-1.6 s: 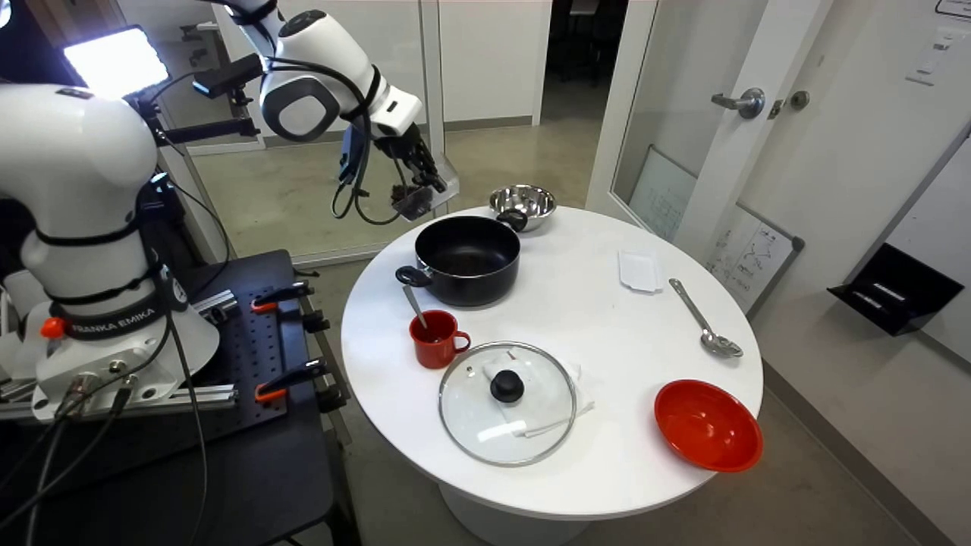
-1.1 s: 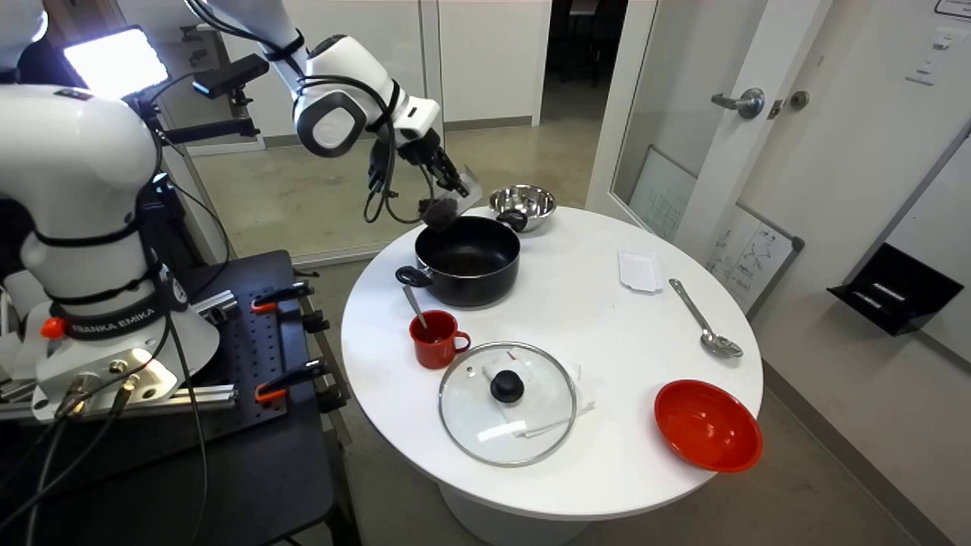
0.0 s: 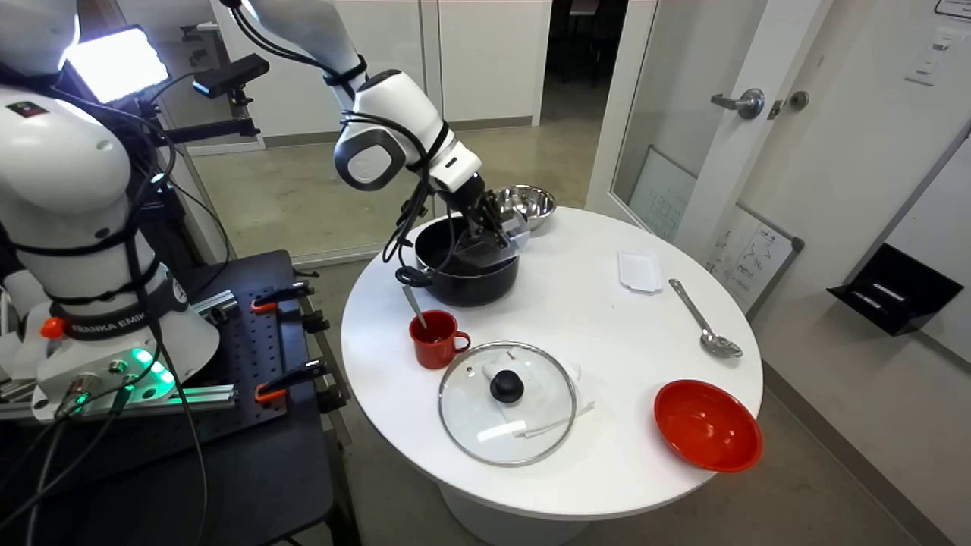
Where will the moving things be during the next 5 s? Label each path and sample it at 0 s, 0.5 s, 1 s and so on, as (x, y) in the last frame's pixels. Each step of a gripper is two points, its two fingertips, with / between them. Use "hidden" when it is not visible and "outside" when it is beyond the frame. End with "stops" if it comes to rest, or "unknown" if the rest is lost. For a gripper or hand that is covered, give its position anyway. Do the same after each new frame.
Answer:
clear plastic container of dark beans: (493, 238) (507, 242) (515, 262) (531, 264) (543, 260) (551, 265) (563, 267) (584, 267) (589, 281) (579, 301) (585, 309)
gripper: (507, 244)/(507, 243) (519, 251)/(519, 250) (517, 281)/(518, 280) (527, 284)/(528, 283) (544, 278)/(544, 277) (543, 280)/(544, 279) (563, 287)/(564, 286) (590, 282)/(590, 282) (591, 310)/(592, 310) (573, 329)/(574, 328) (591, 331)/(592, 330)

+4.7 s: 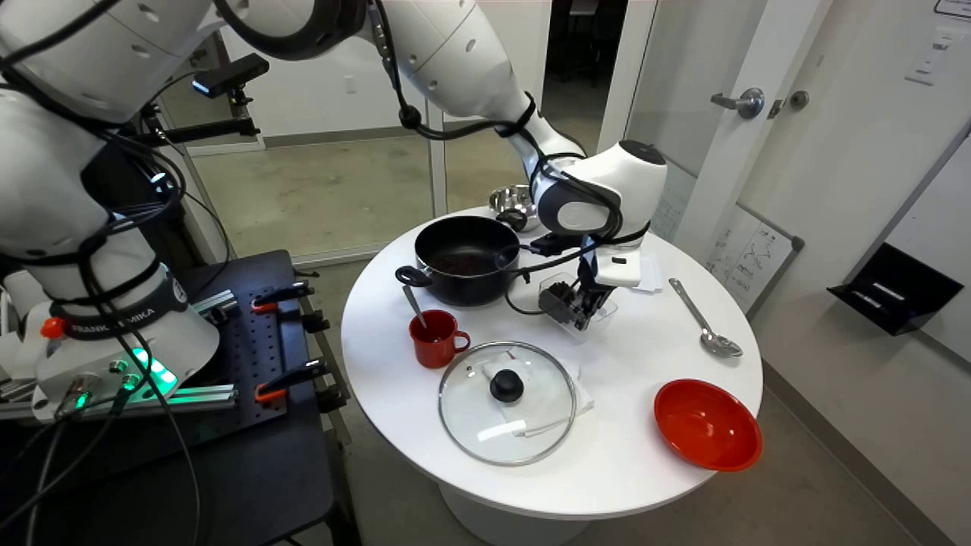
gripper: (579, 329)/(580, 328) (592, 333)/(593, 332) (592, 338)/(593, 337) (592, 338)/(593, 338) (591, 342)/(592, 341) (581, 347)/(592, 337) (580, 335)/(608, 314) (535, 341)/(568, 327) (522, 340)/(554, 326) (508, 373)/(547, 355) (453, 424)/(494, 393)

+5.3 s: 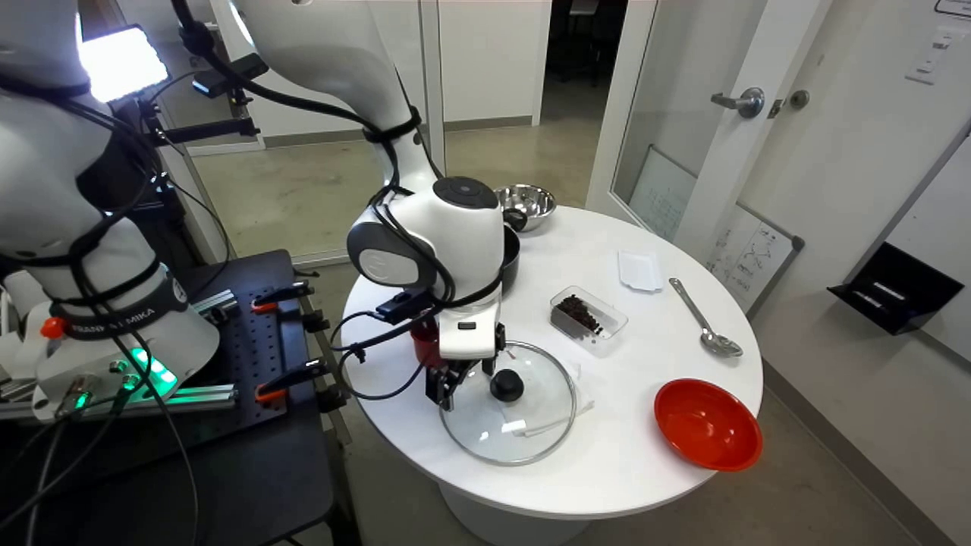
gripper: (451, 408)/(487, 375) (468, 373)/(500, 341) (472, 366)/(507, 338) (477, 365)/(512, 339) (479, 377)/(515, 354) (485, 385)/(521, 362) (479, 395)/(514, 372) (481, 397)/(513, 375) (492, 393)/(510, 380) stops

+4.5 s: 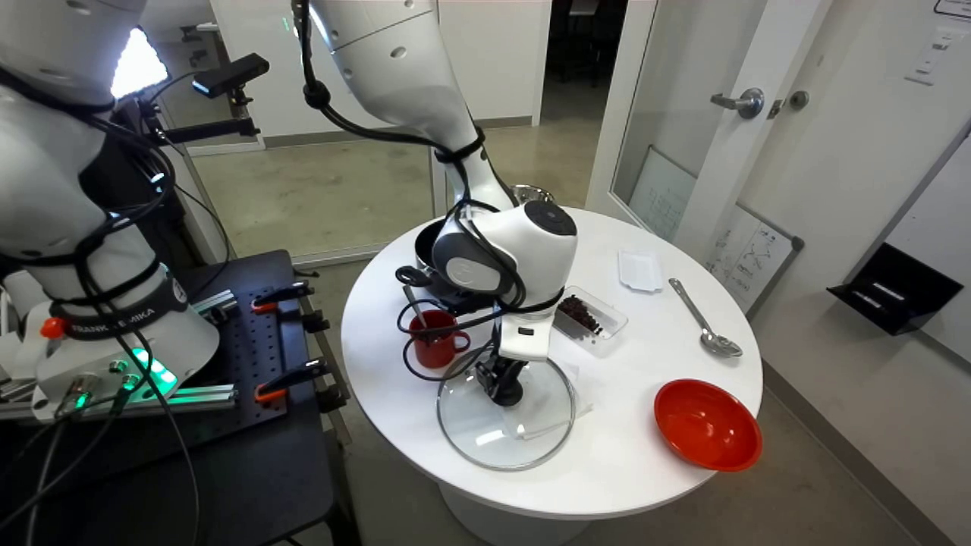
glass lid with black knob: (505, 405) (507, 409) (501, 412) (501, 408) (515, 390) (523, 370) (519, 342) (502, 307) (460, 276) (454, 272) (448, 268)
gripper: (492, 393)/(510, 380) (493, 396)/(512, 383) (486, 401)/(505, 387) (484, 397)/(505, 382) (500, 378)/(519, 363) (510, 358)/(528, 344) (508, 330)/(525, 318) (492, 295)/(507, 284) (451, 267)/(464, 255) (437, 252)/(448, 240) (436, 254)/(448, 243)

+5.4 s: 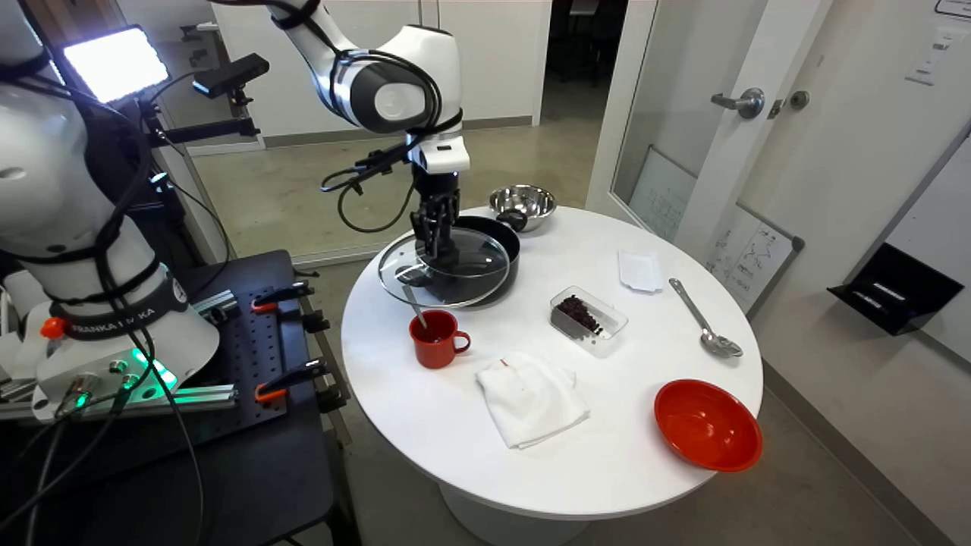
glass lid with black knob: (443, 265) (451, 249) (456, 238) (458, 229) (460, 231) (460, 233) (461, 235) (467, 238) stops
gripper: (434, 256)/(446, 245) (442, 241)/(452, 230) (446, 226)/(453, 217) (450, 218)/(455, 209) (455, 222)/(459, 213) (455, 225)/(460, 216) (453, 228)/(457, 218) (459, 230)/(464, 220) (469, 230)/(474, 220) stops

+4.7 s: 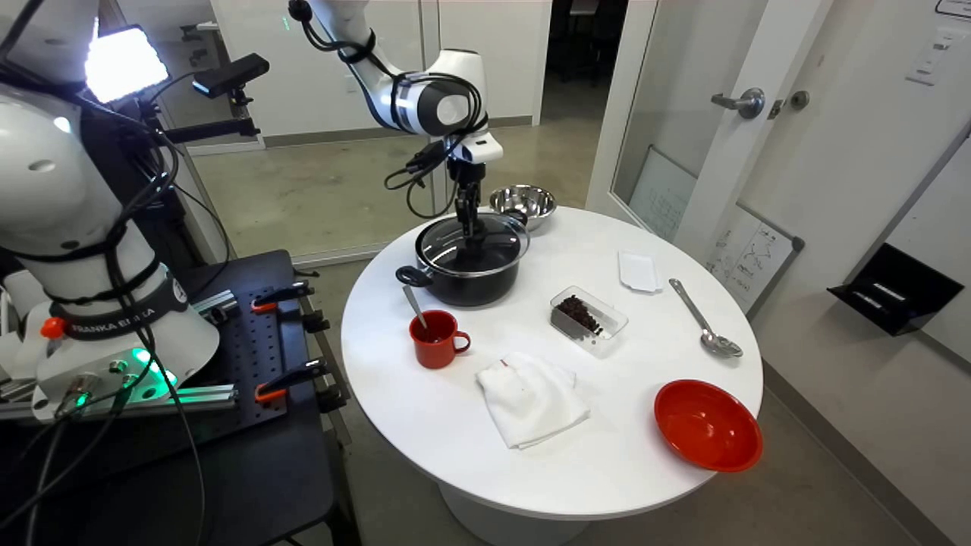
glass lid with black knob: (475, 244) (471, 241) (469, 240) (469, 239) (467, 237) (465, 235) (463, 233) (461, 232) (460, 229) stops
black pot: (467, 259) (469, 256) (468, 255) (467, 255) (466, 252) (464, 249) (462, 247) stops
gripper: (469, 235)/(473, 225) (466, 233)/(470, 223) (463, 231)/(467, 222) (464, 230)/(466, 221) (463, 228)/(464, 218) (462, 226)/(462, 217) (459, 225)/(458, 216) (459, 223)/(456, 214) (460, 220)/(456, 214) (456, 216)/(452, 210) (462, 213)/(458, 205)

